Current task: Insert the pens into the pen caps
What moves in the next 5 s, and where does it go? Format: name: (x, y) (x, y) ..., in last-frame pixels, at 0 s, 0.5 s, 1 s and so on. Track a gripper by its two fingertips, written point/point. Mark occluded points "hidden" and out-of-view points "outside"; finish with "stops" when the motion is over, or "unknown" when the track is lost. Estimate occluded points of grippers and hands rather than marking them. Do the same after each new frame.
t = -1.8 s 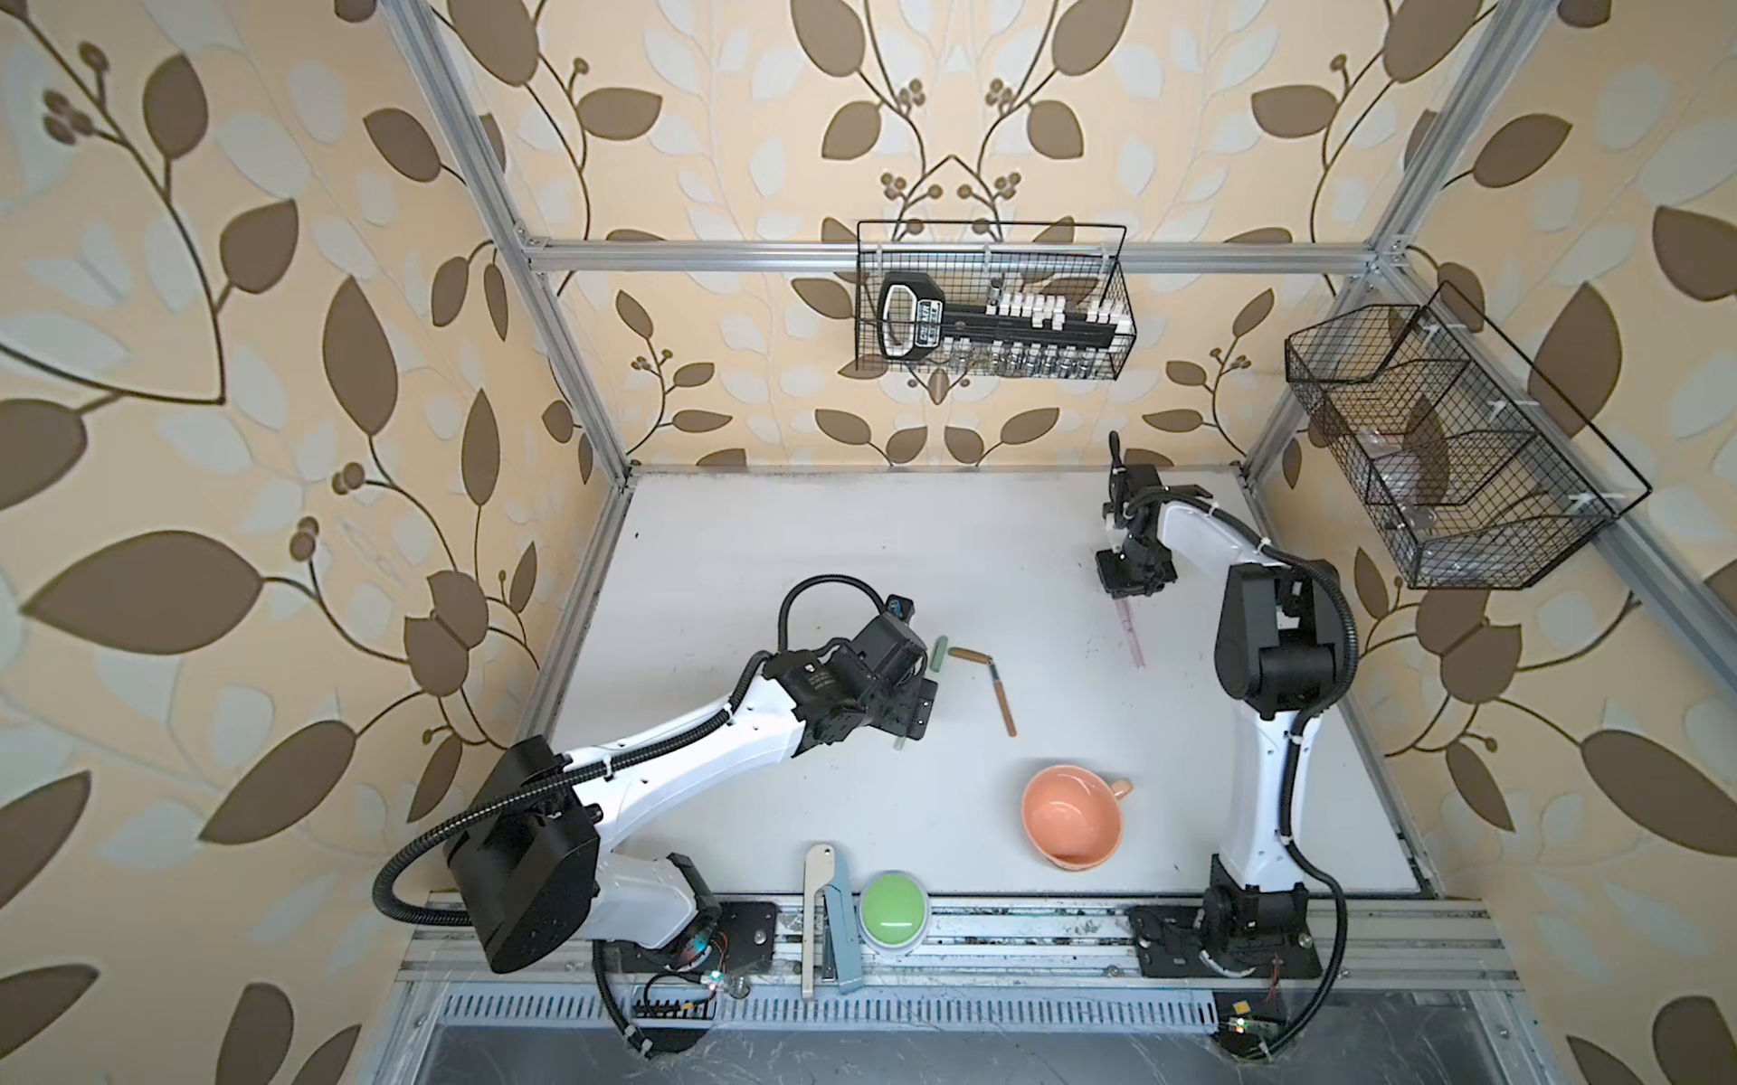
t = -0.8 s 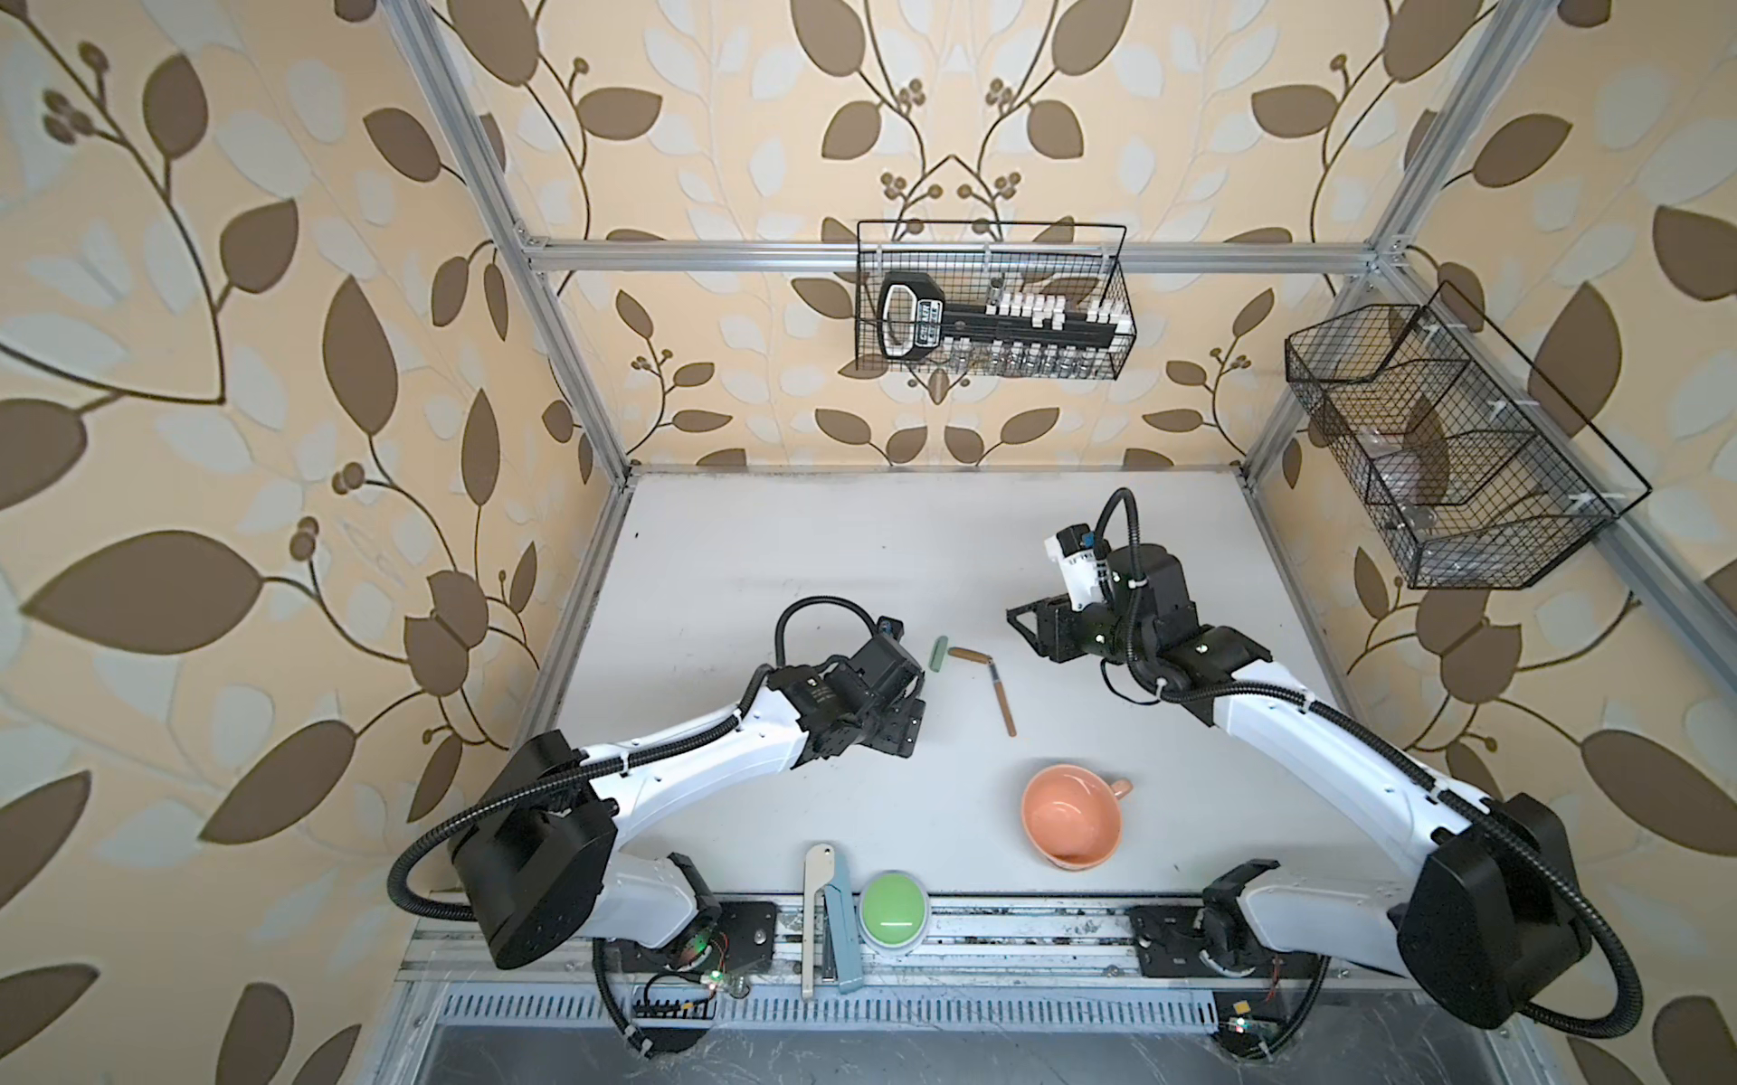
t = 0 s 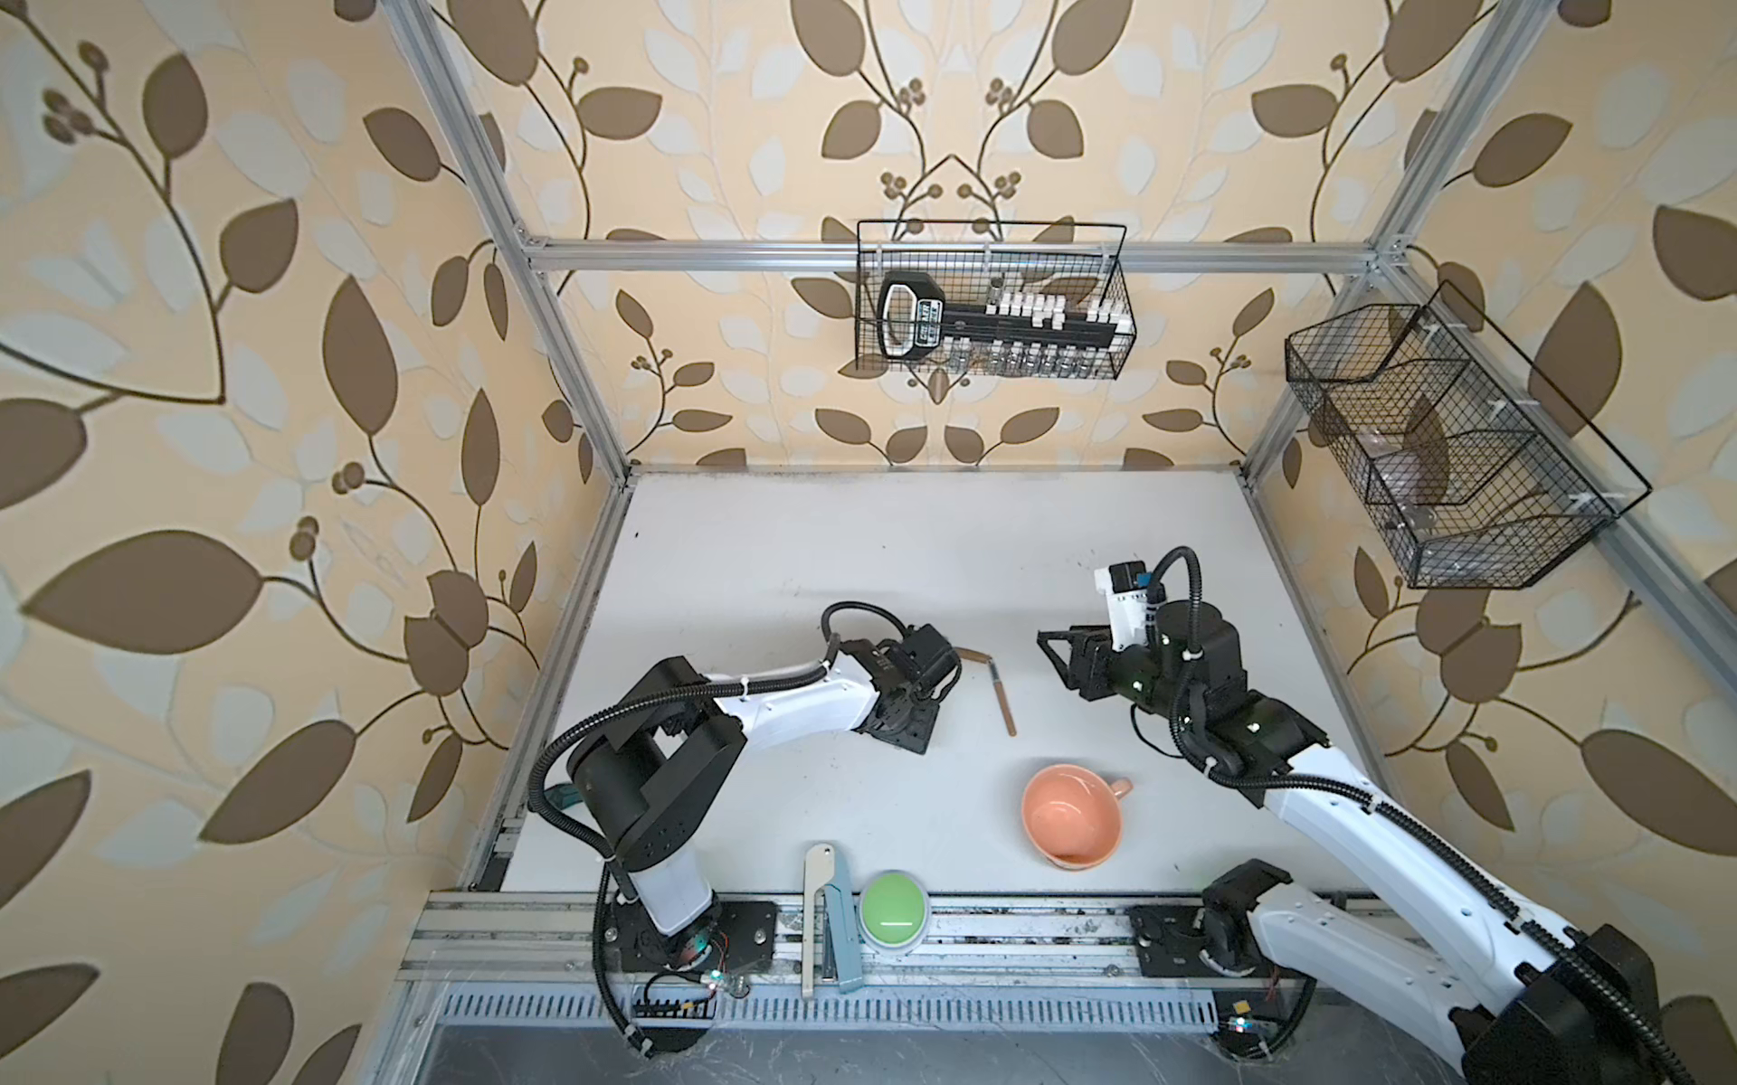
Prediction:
robot's left gripper: (876, 718)/(919, 733) (885, 727)/(920, 740) (904, 727)/(921, 733) (913, 727)/(919, 728) (928, 709)/(933, 710) (926, 711)/(931, 713) (927, 705)/(932, 707) (924, 703)/(935, 707) (903, 685)/(943, 696) (929, 695)/(958, 705) (935, 700)/(955, 707)
robot's right gripper: (1040, 638)/(1069, 633) (1041, 637)/(1071, 633) (1043, 636)/(1073, 633) (1024, 651)/(1054, 649) (954, 692)/(982, 691) (936, 668)/(960, 673) (926, 666)/(945, 671) (925, 662)/(929, 664) (940, 644)/(942, 645) stops

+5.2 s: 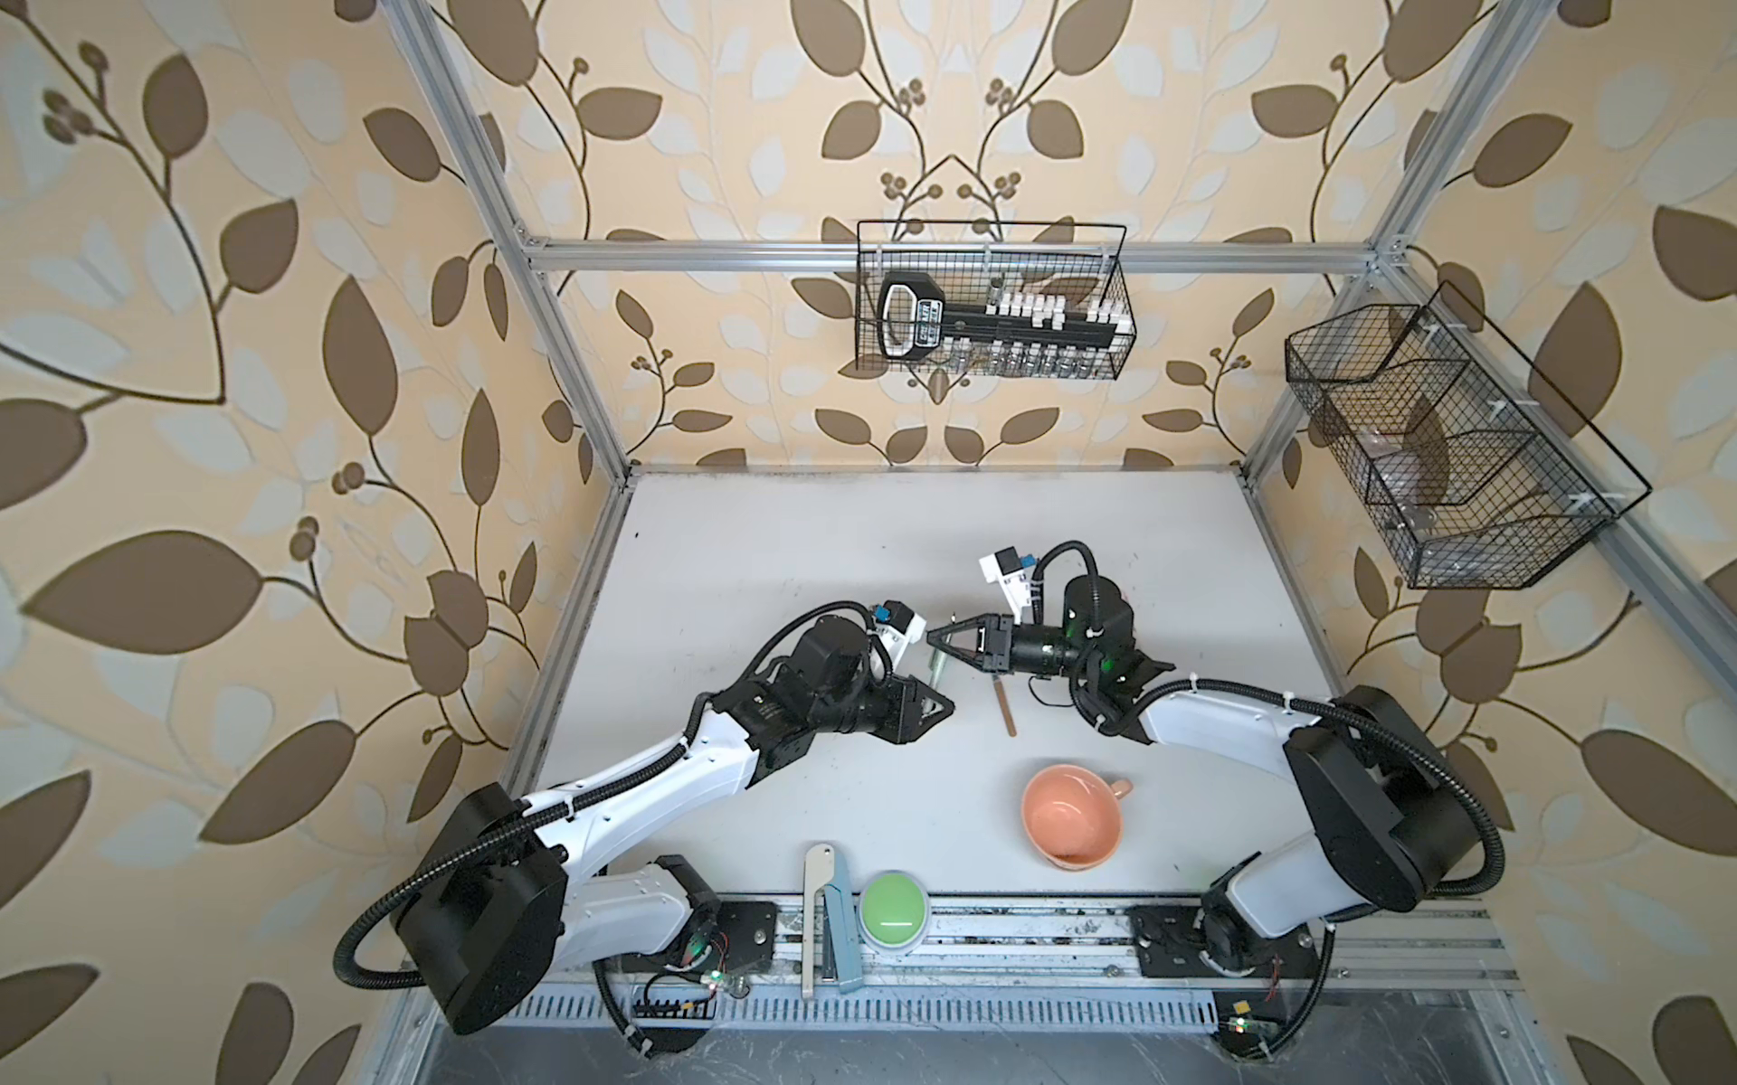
light green pen: (936, 667) (932, 674) (900, 659) (880, 648) (876, 648) (874, 651) (874, 653) (874, 654) (880, 652) (893, 653) (934, 662)
green pen cap: (939, 654) (939, 654) (939, 654) hidden hidden (939, 654) (939, 654) (939, 654) hidden hidden (982, 605)
robot's left gripper: (936, 703)/(951, 707) (941, 711)/(946, 713) (903, 703)/(909, 705) (875, 698)/(881, 700) (874, 697)/(880, 699) (872, 700)/(878, 702) (869, 703)/(875, 705) (869, 704)/(875, 706) (869, 704)/(875, 706) (897, 704)/(902, 707) (927, 701)/(933, 704)
robot's right gripper: (929, 638)/(931, 638) (927, 652)/(928, 653) (936, 620)/(956, 619) (930, 669)/(955, 667) (923, 661)/(947, 658) (924, 650)/(947, 647) (929, 650)/(944, 649) (933, 656)/(943, 655) (937, 656)/(942, 656) (950, 640)/(954, 640) (983, 615)/(986, 615)

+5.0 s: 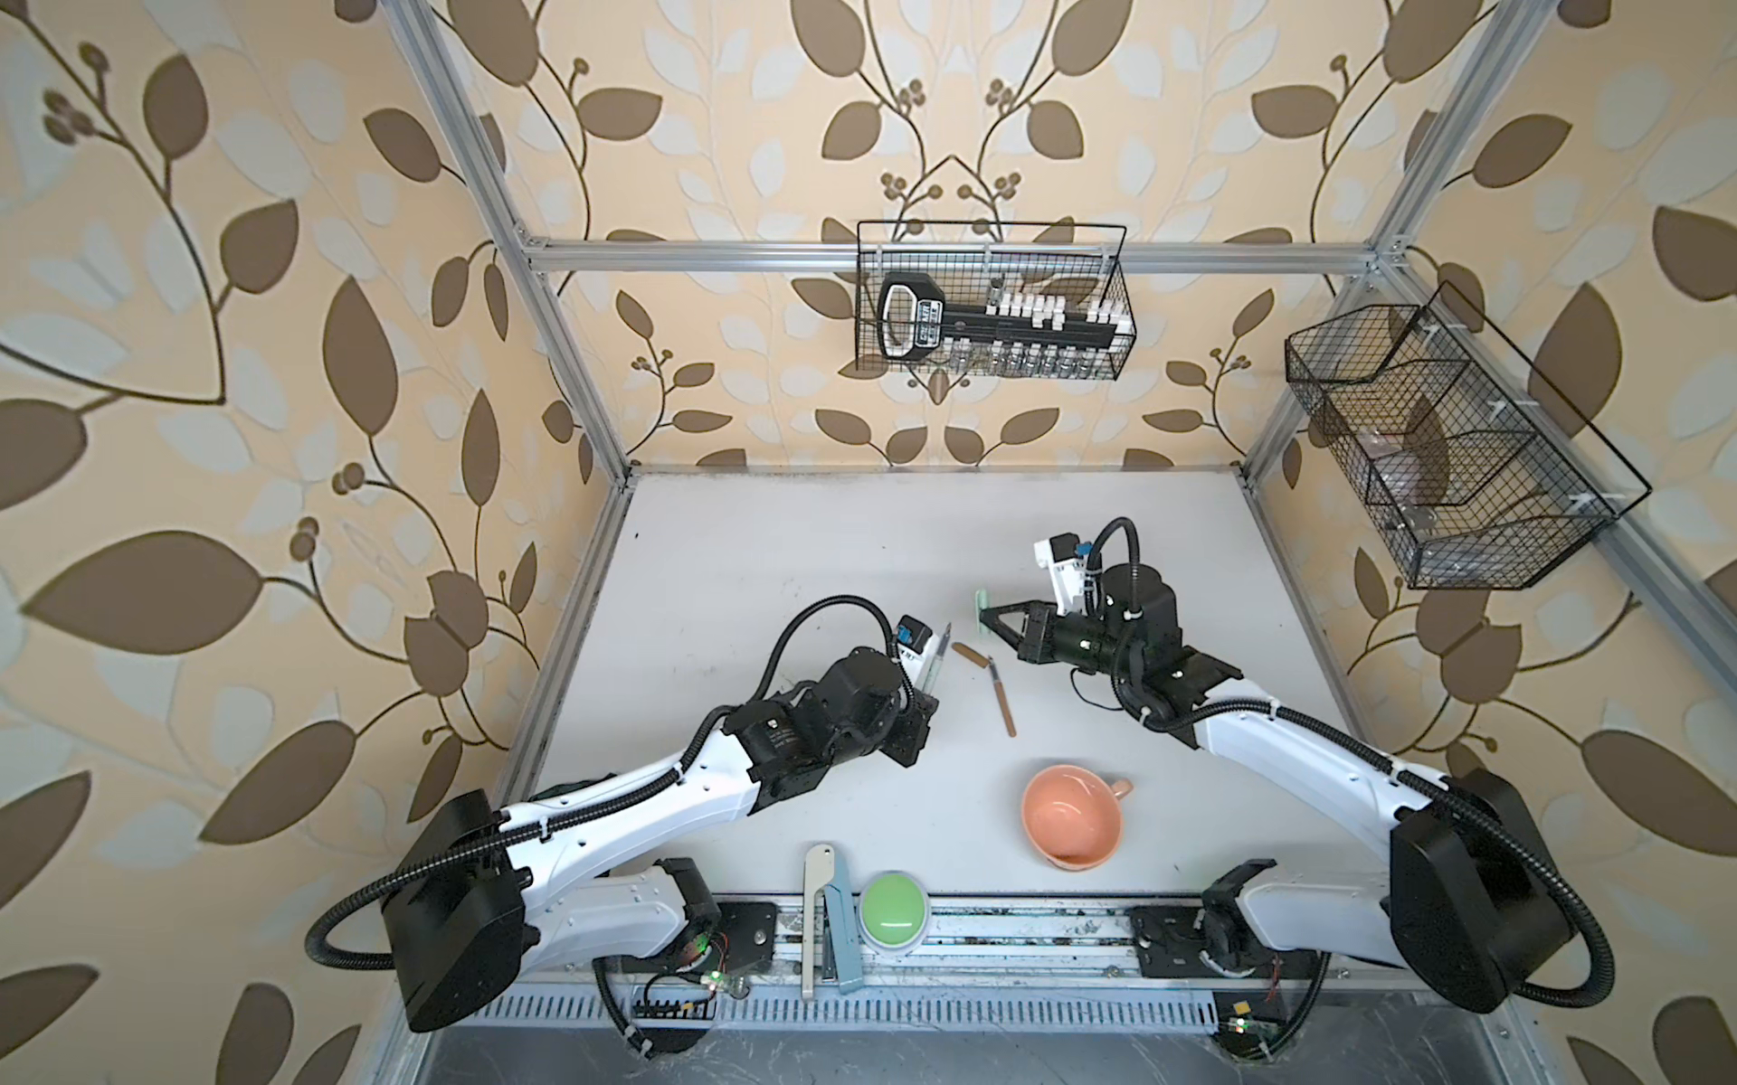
light green pen: (934, 662) (968, 671) stops
green pen cap: (982, 605) (1007, 585) (1012, 580) (1008, 579) stops
robot's left gripper: (927, 701)/(933, 704) (961, 709)/(967, 713) (977, 705)/(982, 710) stops
robot's right gripper: (983, 615)/(986, 615) (1005, 596)/(1007, 595) (1014, 593)/(1016, 593) (1010, 579)/(1011, 579) (997, 588)/(998, 588) (995, 585)/(996, 585) (993, 588)/(994, 587) (991, 595)/(991, 595) (989, 606)/(990, 605) (1009, 588)/(1009, 588) (997, 594)/(998, 594)

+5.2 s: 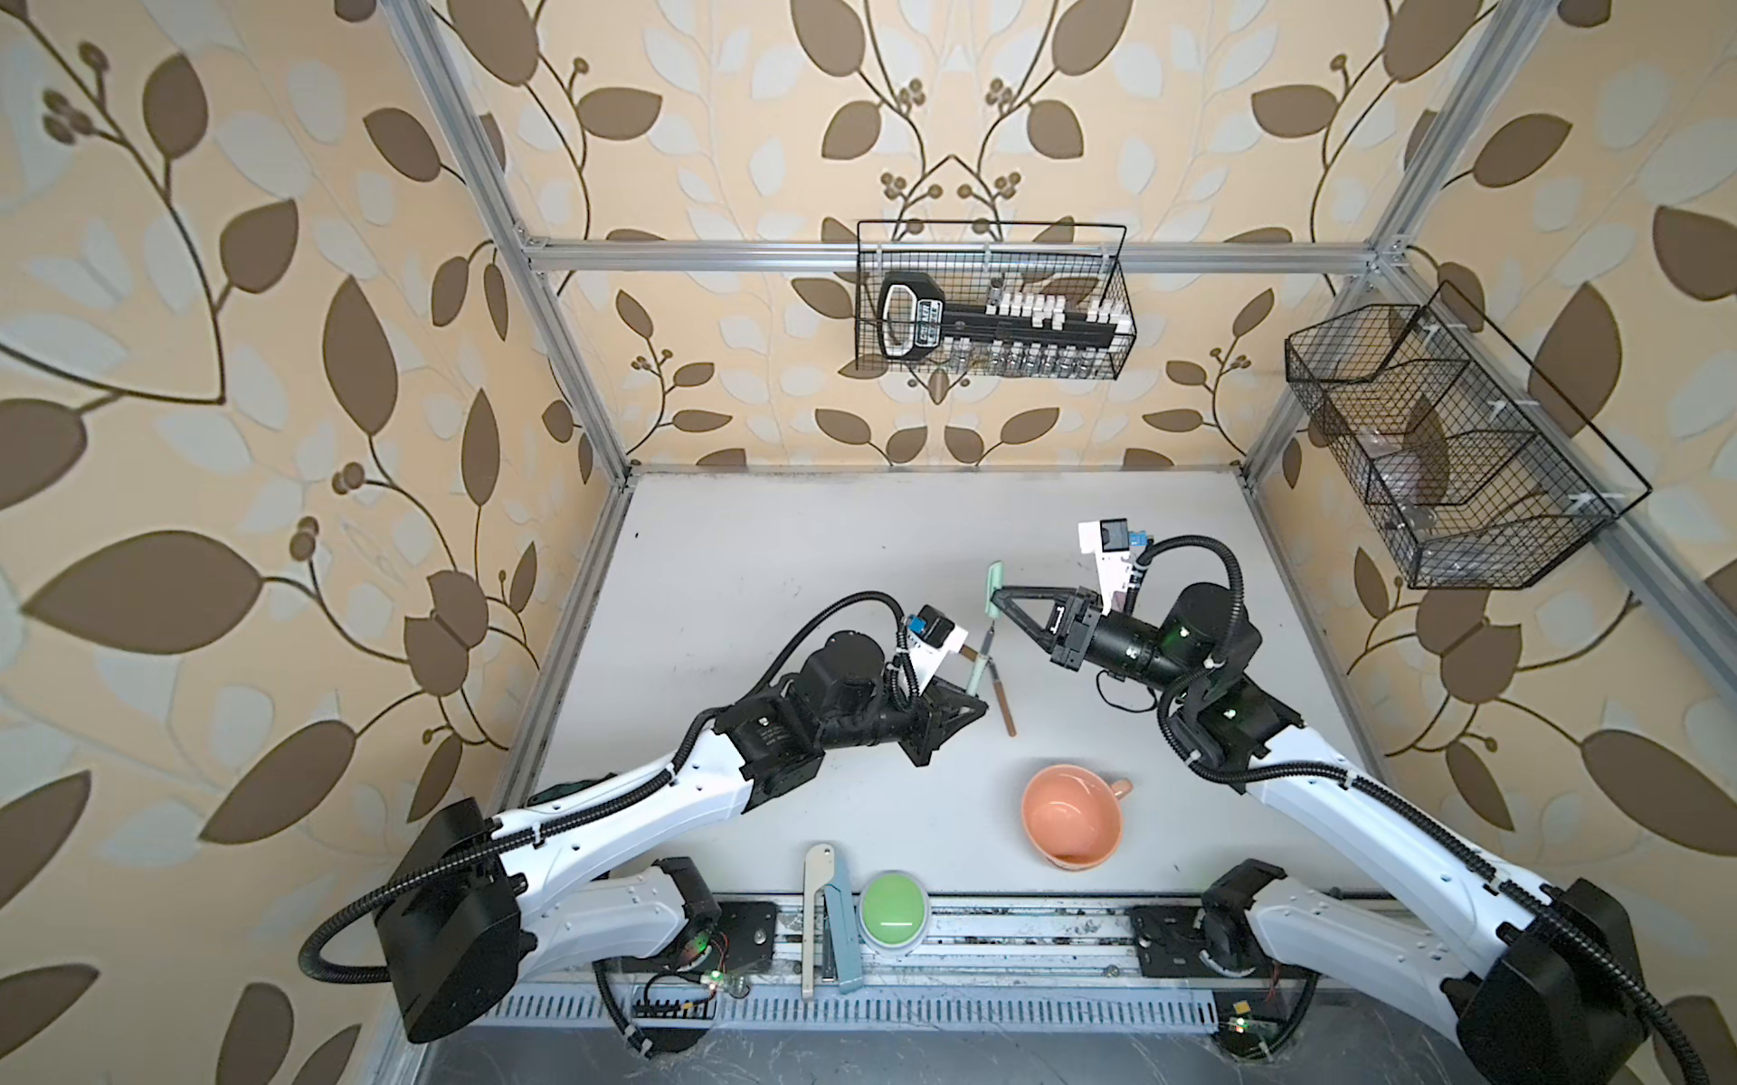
robot's right gripper: (996, 595)/(997, 595) (997, 594)/(997, 593) (997, 601)/(998, 600) (1000, 599)/(1001, 598) (1000, 604)/(1000, 603) (995, 614)/(995, 613) (1000, 622)/(1000, 622) (1001, 627)/(1006, 622) (1009, 589)/(1025, 572) (988, 589)/(1002, 578) (981, 594)/(988, 588)

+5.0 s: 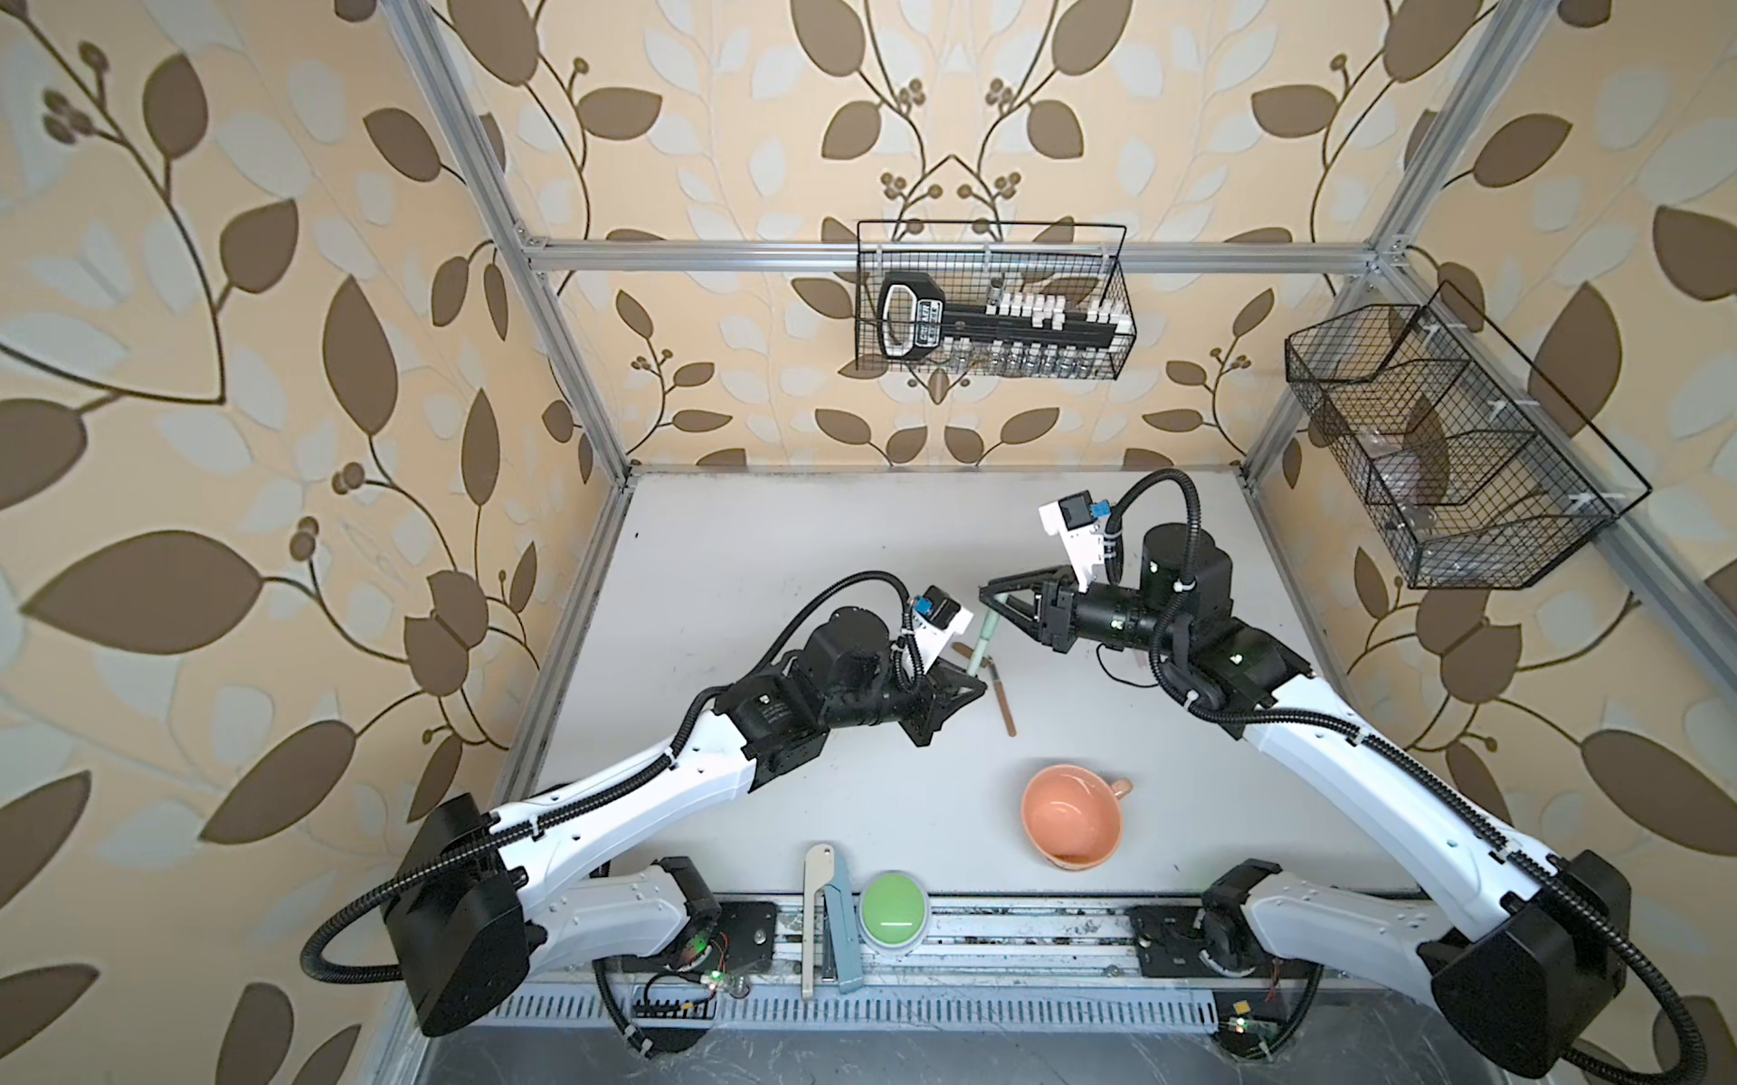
light green pen: (980, 646) (977, 629) (965, 623) (952, 630) (947, 634) (961, 633) (969, 634) (965, 633) (955, 621) (957, 609) (1017, 615)
green pen cap: (991, 613) (988, 597) (979, 593) (968, 600) (962, 603) (971, 597) (977, 597) (973, 599) (964, 590) (967, 577) (1020, 580)
robot's left gripper: (978, 683)/(983, 688) (972, 654)/(977, 659) (963, 637)/(968, 642) (953, 645)/(959, 649) (957, 644)/(961, 649) (958, 654)/(963, 658) (974, 671)/(978, 675) (969, 669)/(973, 673) (950, 641)/(956, 644) (944, 606)/(965, 621) (876, 604)/(939, 631)
robot's right gripper: (981, 594)/(988, 588) (982, 581)/(985, 579) (980, 578)/(983, 576) (965, 586)/(969, 585) (973, 580)/(977, 579) (1007, 577)/(1025, 568) (974, 591)/(990, 585) (967, 596)/(971, 595) (955, 584)/(959, 583) (959, 577)/(962, 576) (1010, 542)/(1014, 541)

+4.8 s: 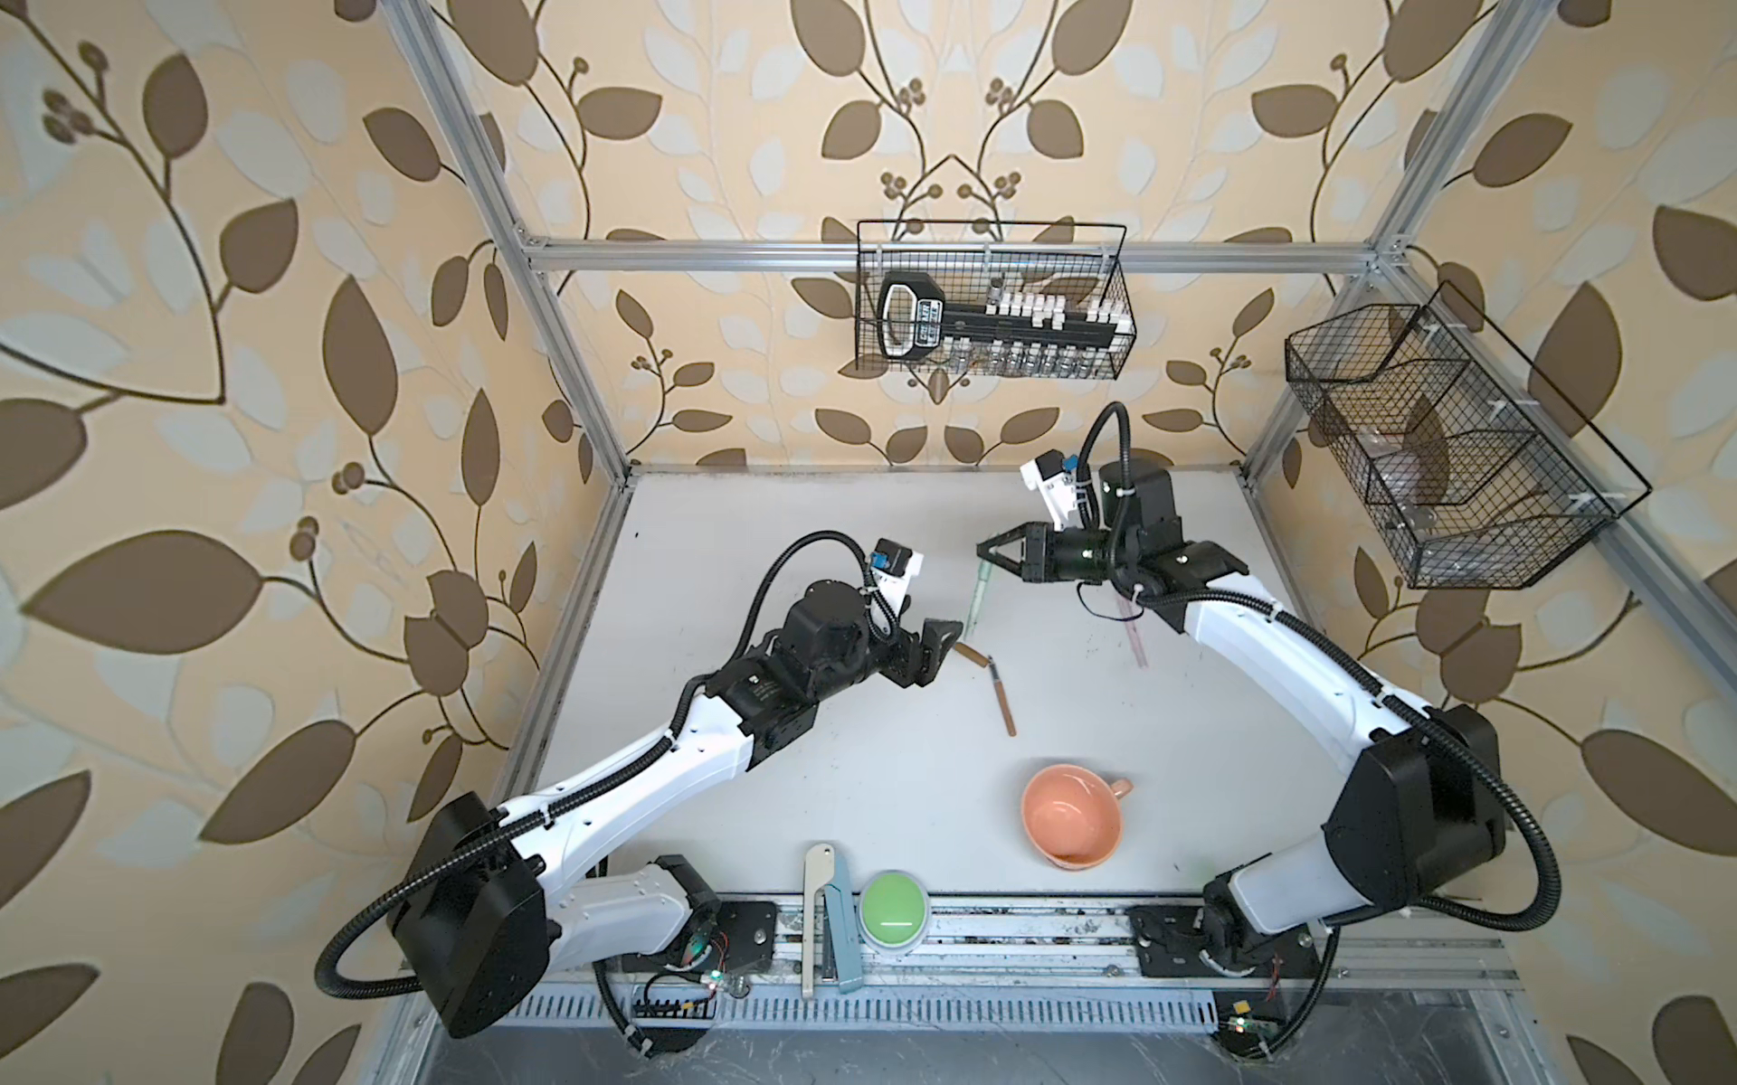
light green pen: (977, 605) (1077, 629) (1091, 637) (1096, 646) (1105, 643) (1099, 640) hidden hidden hidden hidden hidden
green pen cap: (985, 567) (1072, 599) (1086, 610) (1088, 618) (1096, 618) (1091, 613) hidden hidden hidden hidden (1091, 613)
robot's left gripper: (909, 600)/(957, 626) (842, 626)/(910, 644) (827, 638)/(896, 652) (827, 642)/(896, 654) (829, 645)/(898, 658) (818, 642)/(888, 654) (789, 612)/(865, 616) (788, 615)/(864, 617) (788, 616)/(864, 618) (779, 621)/(855, 622) (835, 661)/(902, 676)
robot's right gripper: (980, 549)/(983, 550) (1064, 579)/(1069, 579) (1077, 596)/(1082, 596) (1082, 607)/(1087, 607) (1086, 607)/(1097, 607) (1084, 576)/(1107, 575) (1030, 598)/(1059, 591) (990, 723)/(1017, 710) (993, 737)/(1018, 725) (970, 735)/(992, 723) (1006, 688)/(1030, 684)

